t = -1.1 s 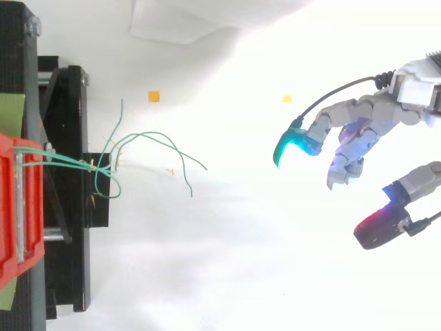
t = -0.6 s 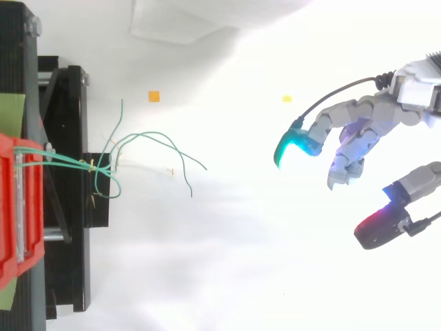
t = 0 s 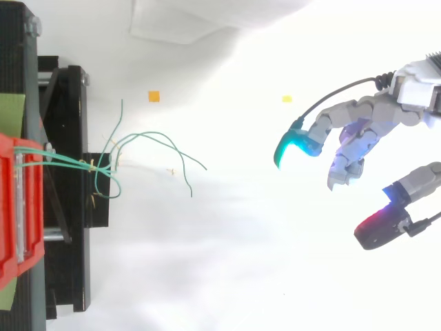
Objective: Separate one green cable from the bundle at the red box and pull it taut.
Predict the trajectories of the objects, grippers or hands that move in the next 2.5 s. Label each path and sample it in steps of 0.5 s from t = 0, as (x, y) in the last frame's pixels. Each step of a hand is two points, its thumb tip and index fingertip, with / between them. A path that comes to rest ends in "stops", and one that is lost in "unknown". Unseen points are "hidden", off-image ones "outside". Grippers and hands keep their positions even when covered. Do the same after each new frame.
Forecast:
robot hand: (359, 239)/(278, 167) (360, 239)/(281, 167) (361, 237)/(282, 166) (363, 237)/(287, 166) (366, 232)/(294, 164) (368, 230)/(298, 163)

